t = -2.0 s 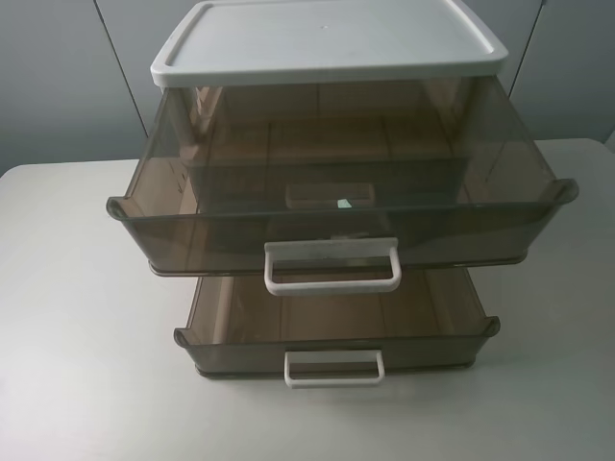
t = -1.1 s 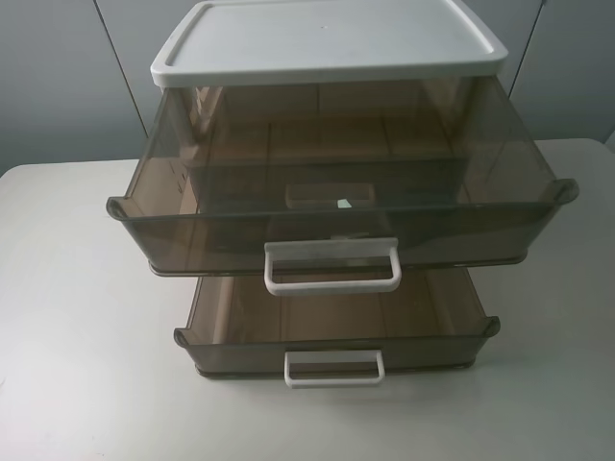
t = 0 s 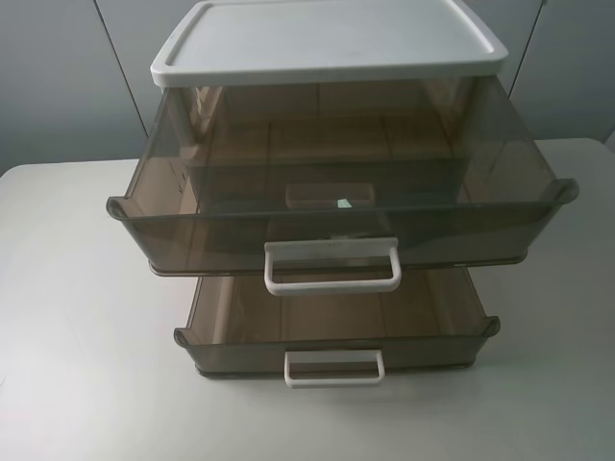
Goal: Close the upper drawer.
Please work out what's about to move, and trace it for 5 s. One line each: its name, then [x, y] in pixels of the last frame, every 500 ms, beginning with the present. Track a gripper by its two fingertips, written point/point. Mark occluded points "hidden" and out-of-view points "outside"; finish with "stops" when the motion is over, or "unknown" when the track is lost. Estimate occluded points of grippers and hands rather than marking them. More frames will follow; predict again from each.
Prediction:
translucent brown drawer with white handle: [338, 173] [338, 173] [338, 173] [338, 173] [338, 173] [338, 173] [338, 173] [338, 173] [338, 172] [337, 162] [336, 152]
black robot gripper: outside outside [603, 154]/[613, 283] [491, 228]/[466, 367] [388, 315]/[370, 459] [355, 341]/[344, 459] [336, 331]/[338, 459] [336, 344]/[336, 459] [338, 309]/[336, 458] [338, 275]/[336, 419] [336, 246]/[333, 384]

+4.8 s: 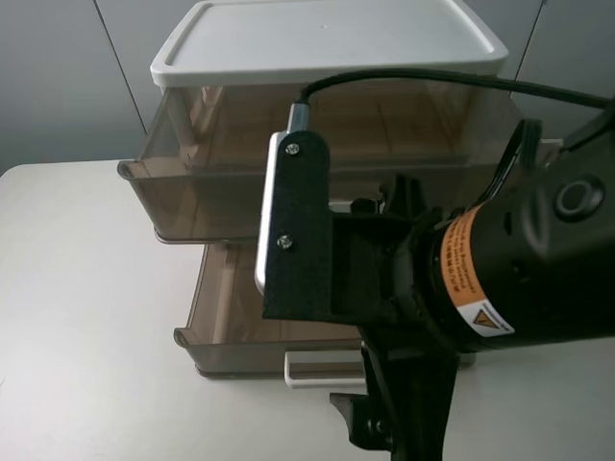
translucent brown drawer with white handle: [336, 155] [335, 147] [333, 138] [332, 131] [332, 125] [330, 120] stops
black robot gripper: [334, 257]/[331, 397] [337, 229]/[335, 365] [331, 199]/[328, 331] [325, 182]/[320, 310] [325, 169]/[320, 290] [326, 155]/[321, 269] [322, 151]/[314, 263] [319, 147]/[308, 257] [319, 144]/[308, 256] [364, 131]/[329, 239] [502, 148]/[456, 272]

